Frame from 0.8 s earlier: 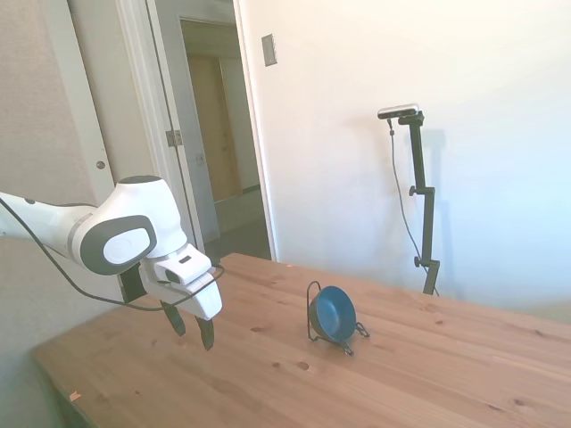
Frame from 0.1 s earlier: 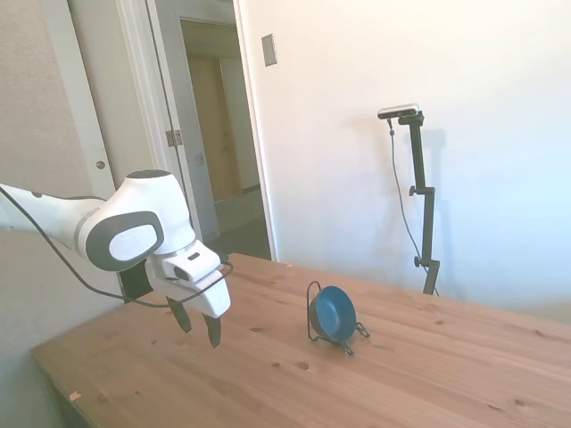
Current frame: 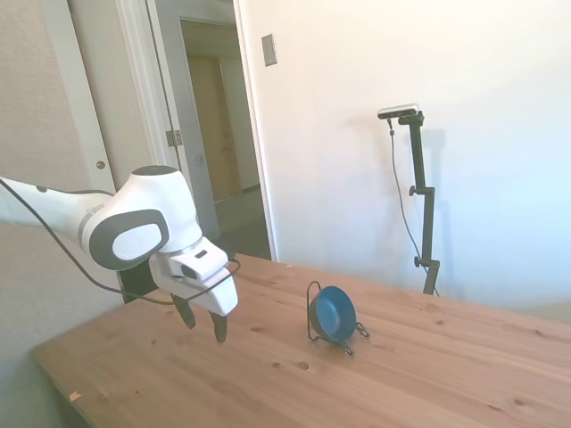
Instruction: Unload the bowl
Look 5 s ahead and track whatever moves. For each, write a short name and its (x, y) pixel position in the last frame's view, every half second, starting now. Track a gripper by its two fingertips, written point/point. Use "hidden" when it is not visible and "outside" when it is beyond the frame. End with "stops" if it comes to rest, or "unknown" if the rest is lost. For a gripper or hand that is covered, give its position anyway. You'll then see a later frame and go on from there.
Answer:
gripper: (222, 339)/(194, 324) (260, 321)/(229, 306) (295, 312)/(264, 297) (309, 306)/(277, 291) (327, 305)/(294, 289) (332, 312)/(298, 297) (332, 316)/(298, 304) (329, 317)/(295, 307) (323, 320)/(302, 314) (319, 315)/(311, 313) (316, 308)/(315, 308)

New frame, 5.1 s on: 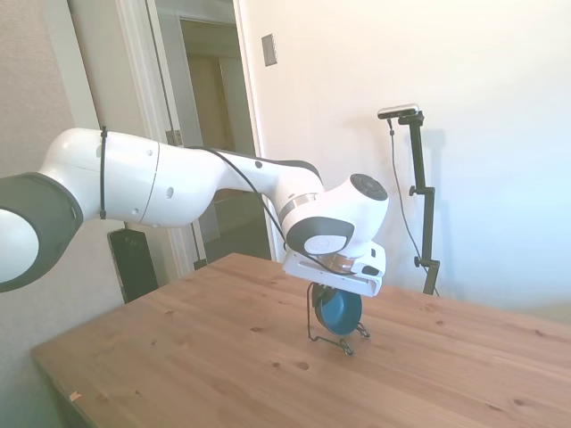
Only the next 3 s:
blue bowl: (339, 308) (320, 302) (302, 296) (287, 312) (273, 334) (260, 355) (263, 359)
gripper: (317, 305)/(317, 305) (321, 286)/(321, 286) (278, 284)/(278, 284) (230, 328)/(230, 328) (234, 351)/(234, 351) (235, 352)/(235, 352) (250, 355)/(235, 352)

